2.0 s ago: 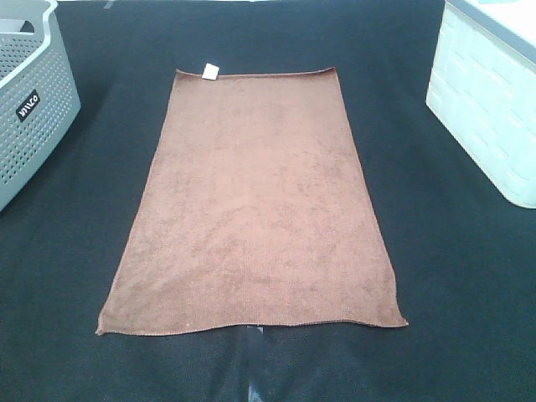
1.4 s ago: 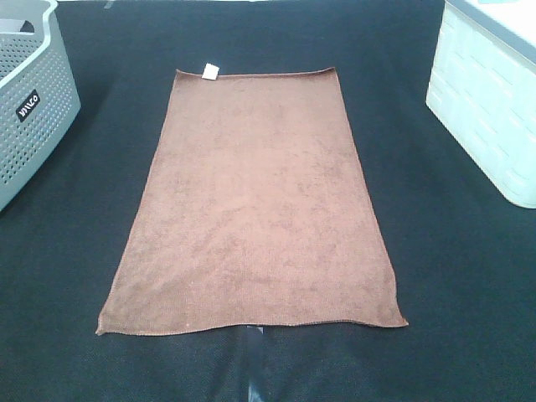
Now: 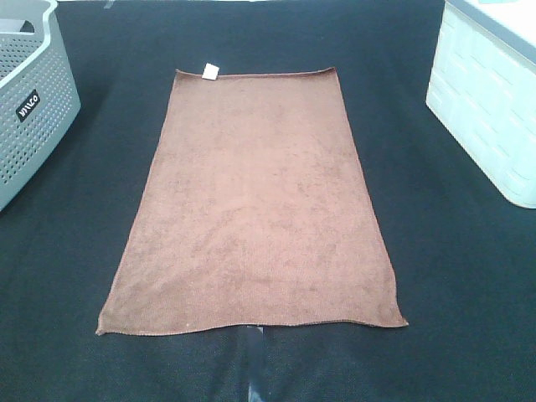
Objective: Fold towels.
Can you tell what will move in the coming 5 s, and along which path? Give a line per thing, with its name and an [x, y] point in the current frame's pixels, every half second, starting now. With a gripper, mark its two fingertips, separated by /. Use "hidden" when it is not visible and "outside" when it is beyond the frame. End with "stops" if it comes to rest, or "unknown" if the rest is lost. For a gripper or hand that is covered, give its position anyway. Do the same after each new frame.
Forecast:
left gripper: outside outside outside outside outside outside [94, 285]/[49, 317] [117, 289]/[78, 319] [151, 281]/[112, 306] [150, 289]/[132, 303] [133, 312]/[129, 319]
right gripper: outside outside outside outside outside [477, 286]/[532, 312] [427, 276]/[480, 300] [383, 281]/[431, 305] [349, 281]/[394, 302] [357, 286]/[377, 299] [375, 304]/[379, 312]

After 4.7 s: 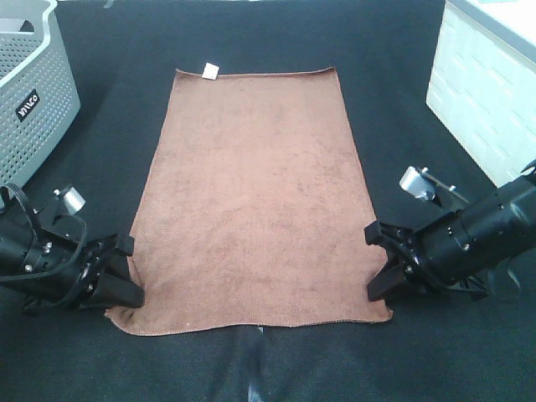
brown towel: [254, 211] [251, 230] [248, 249] [248, 227] [249, 185] [247, 162] [248, 148] stops
left gripper: [143, 296]/[139, 303] [125, 325]/[121, 333] [106, 354]/[102, 363] [114, 295]/[110, 303] [145, 178]/[140, 183] [158, 105]/[154, 109] [167, 86]/[163, 90] [179, 86]/[166, 95] [199, 84]/[166, 104] [207, 120]/[171, 142] [183, 132]/[144, 156]
right gripper: [368, 291]/[372, 298] [382, 315]/[386, 323] [395, 340]/[400, 348] [386, 269]/[391, 276] [360, 145]/[364, 151] [341, 98]/[345, 102] [333, 88]/[337, 92] [325, 90]/[343, 97] [318, 113]/[352, 120] [333, 120]/[371, 127] [343, 131]/[382, 140]

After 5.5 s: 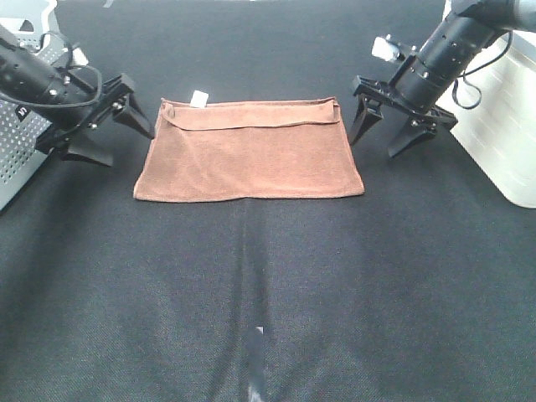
brown towel: [249, 152] [249, 152] [251, 152] [253, 153] [252, 169] [252, 188] [250, 178] [249, 155] [248, 158] stops
left gripper: [152, 136]/[111, 162] [172, 151]/[130, 174] [181, 169]/[146, 183] [176, 179]/[161, 183] [163, 198]/[158, 201] [152, 217]/[147, 220] [152, 186]/[148, 189] [160, 131]/[156, 135] [171, 137]/[164, 141] [180, 143]/[152, 153] [189, 149]/[141, 165]
right gripper: [351, 142]/[389, 155] [346, 163]/[386, 176] [337, 169]/[367, 175] [337, 174]/[349, 175] [351, 195]/[355, 197] [360, 218]/[364, 220] [355, 191]/[359, 193] [343, 141]/[348, 143] [335, 143]/[342, 146] [331, 138]/[356, 146] [327, 134]/[370, 146]

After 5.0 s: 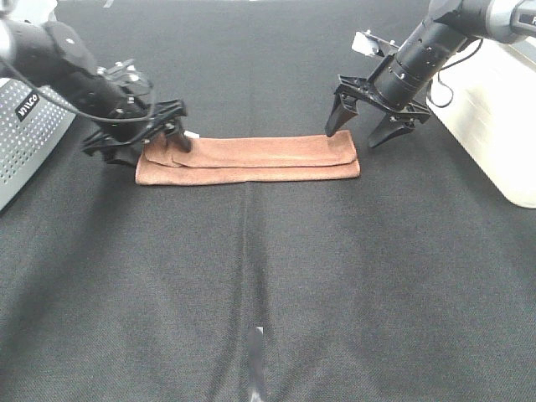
brown towel: [248, 160] [233, 155] [218, 151] [226, 147] [248, 150] [266, 154] [267, 155] stops
left gripper: [189, 149]/[141, 165] [164, 137]/[136, 146] [139, 124]/[130, 127] [174, 91]/[165, 95] [243, 85]/[214, 104] [293, 78]/[249, 109] [265, 66]/[222, 96] [237, 54]/[196, 84] [224, 49]/[184, 78] stops
right gripper: [327, 134]/[370, 146] [327, 136]/[371, 148] [327, 138]/[371, 151] [327, 138]/[369, 152] [325, 138]/[367, 153] [324, 132]/[366, 148] [324, 103]/[368, 119] [324, 73]/[369, 91] [274, 82]/[317, 103] [249, 122]/[289, 143] [286, 139]/[324, 155]

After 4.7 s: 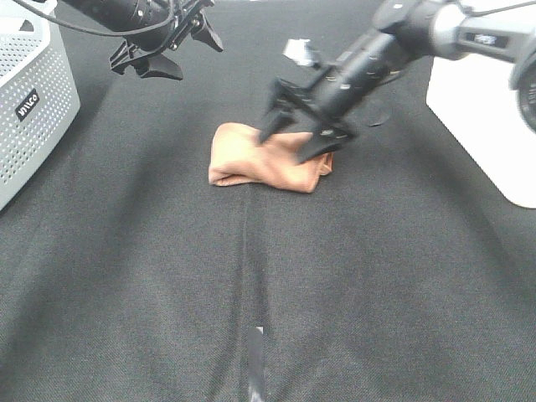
left gripper: [222, 49]/[182, 78] [212, 48]/[170, 72] [182, 44]/[133, 56] outside outside outside outside outside outside outside outside
right gripper: [260, 140]/[298, 160] [299, 119]/[339, 133] [317, 61]/[363, 74] [372, 27]/[429, 33] outside outside outside outside outside outside outside

